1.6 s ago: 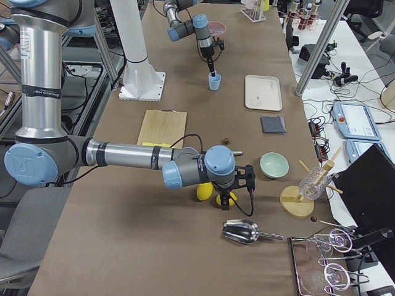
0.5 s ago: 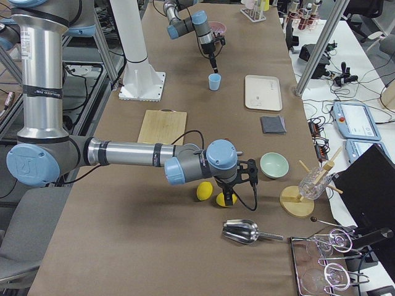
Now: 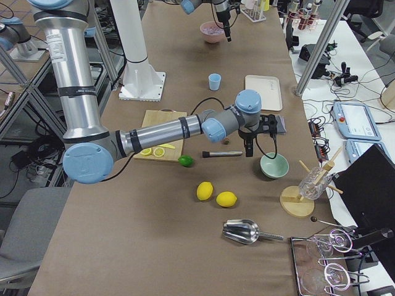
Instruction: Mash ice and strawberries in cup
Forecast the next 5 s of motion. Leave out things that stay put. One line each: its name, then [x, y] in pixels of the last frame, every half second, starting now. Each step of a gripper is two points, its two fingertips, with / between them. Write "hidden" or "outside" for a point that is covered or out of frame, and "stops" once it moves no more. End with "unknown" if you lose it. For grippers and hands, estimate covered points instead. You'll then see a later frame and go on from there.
small red strawberry: [226, 141] [226, 141] [226, 141] [226, 141] [226, 141] [226, 133] [225, 109] [224, 85] [221, 76] [217, 78] [215, 79]
robot's left gripper: [228, 37]/[229, 44] [231, 23]/[230, 30] [231, 20]/[231, 27] [232, 19]/[231, 26] [232, 19]/[231, 26] [232, 20]/[231, 27] [233, 21]/[233, 29] [235, 22]/[235, 29] stops
robot's right gripper: [247, 136]/[249, 154] [238, 124]/[239, 139] [229, 129]/[232, 142] [227, 131]/[229, 145] [226, 135]/[228, 145] [228, 133]/[229, 138] [238, 98]/[238, 103] [231, 74]/[231, 78] [221, 74]/[221, 78] [218, 75]/[219, 79] [216, 73]/[218, 83]

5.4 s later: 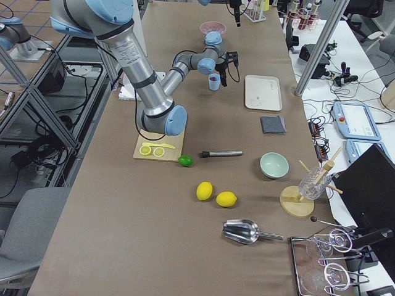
steel muddler with black tip: [222, 154] [222, 154] [222, 154] [222, 154] [222, 154] [222, 154] [222, 154] [225, 147] [229, 137] [233, 116] [236, 95]
robot's left gripper: [237, 22]/[237, 30] [238, 22]/[238, 29] [238, 22]/[238, 29] [239, 22]/[239, 29] [239, 22]/[239, 29] [239, 22]/[239, 29] [239, 22]/[239, 29] [239, 22]/[239, 29] [240, 21]/[240, 28] [241, 18]/[241, 24] [241, 7]/[243, 14]
robot's right gripper: [223, 75]/[224, 86] [242, 96]/[244, 109] [243, 133]/[247, 148] [240, 144]/[244, 158] [237, 148]/[242, 161] [235, 148]/[239, 161] [234, 150]/[236, 158] [236, 148]/[237, 153] [245, 130]/[246, 135] [253, 107]/[254, 111] [250, 86]/[252, 90]

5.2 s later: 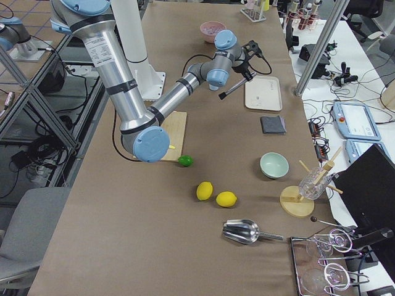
steel muddler with black tip: [238, 86] [227, 76] [218, 65] [219, 56] [222, 51] [228, 53] [229, 56] [226, 60] [225, 62] stops
robot's left gripper: [241, 1]/[244, 7] outside outside outside outside outside/[238, 0] stops
robot's right gripper: [248, 78]/[251, 82] [241, 67]/[244, 70] [224, 55]/[227, 58] [220, 44]/[224, 48] [227, 41]/[230, 43] [236, 43]/[239, 46] [232, 46]/[235, 49] [229, 51]/[232, 54] [229, 55]/[232, 57] [229, 59]/[232, 62] [231, 54]/[234, 57]

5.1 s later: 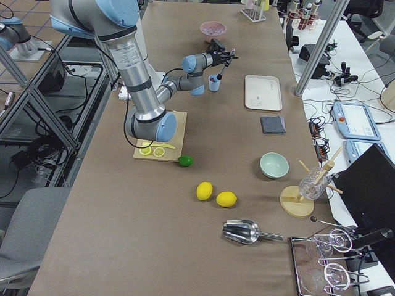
steel muddler with black tip: [226, 64] [225, 65] [224, 65] [227, 60] [231, 54] [234, 74] [238, 98] [239, 122] [230, 143] [225, 155] [223, 157]
robot's left gripper: outside/[241, 1] outside/[241, 1] outside/[241, 1] outside/[241, 1] outside/[241, 0] outside outside outside/[242, 5] [239, 7]/[241, 13] stops
robot's right gripper: [232, 52]/[235, 55] [233, 50]/[236, 53] [228, 58]/[231, 61] [227, 58]/[230, 60] [235, 44]/[238, 47] [250, 49]/[253, 52] [265, 90]/[266, 94] [251, 126]/[251, 130] [241, 151]/[241, 155] [237, 158]/[237, 162] [235, 158]/[236, 162]

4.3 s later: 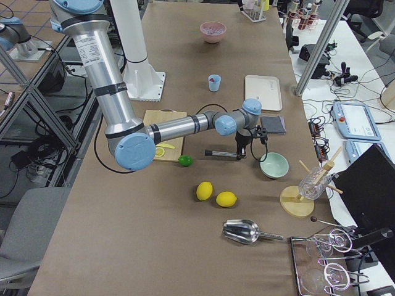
robot's left gripper: [239, 8]/[240, 14] [239, 8]/[240, 15] [239, 9]/[240, 15] [239, 9]/[240, 16] [238, 9]/[237, 16] [234, 3]/[233, 9] outside/[228, 5] stops
robot's right gripper: [238, 155]/[239, 159] [236, 158]/[236, 162] [235, 155]/[236, 163] [244, 142]/[245, 156] [240, 137]/[242, 153] [210, 178]/[211, 200] [199, 197]/[199, 220] [201, 197]/[201, 220] [202, 196]/[201, 220] [204, 196]/[203, 219] [204, 195]/[204, 218]

